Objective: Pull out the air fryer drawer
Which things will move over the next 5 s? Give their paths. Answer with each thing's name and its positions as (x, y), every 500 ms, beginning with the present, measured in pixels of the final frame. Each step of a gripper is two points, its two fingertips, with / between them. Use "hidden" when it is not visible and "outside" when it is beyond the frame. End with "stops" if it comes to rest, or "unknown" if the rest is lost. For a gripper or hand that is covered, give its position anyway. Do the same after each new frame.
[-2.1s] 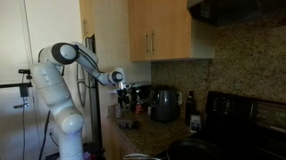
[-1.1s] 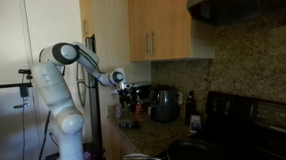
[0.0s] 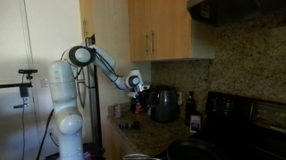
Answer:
gripper: (148, 109)/(143, 107) (152, 108)/(146, 107) (155, 107)/(148, 106) (156, 108)/(150, 106) (154, 108)/(151, 108) (154, 109)/(151, 109) (152, 110)/(149, 109) (152, 110)/(149, 109) (152, 110)/(148, 110) (152, 109)/(149, 109) (156, 106)/(150, 106)

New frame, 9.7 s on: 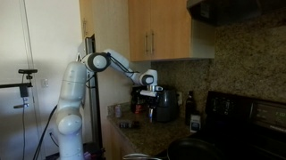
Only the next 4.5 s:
dark air fryer drawer: (161, 113) (160, 114) (158, 114) (154, 115) stops
gripper: (153, 110)/(150, 110) (152, 112)/(149, 112) (150, 113)/(147, 112) (145, 115)/(142, 115) (142, 117)/(135, 116) (142, 116)/(135, 115) (142, 114)/(136, 112) (144, 111)/(139, 110) (145, 111)/(139, 111) (147, 107)/(141, 108)

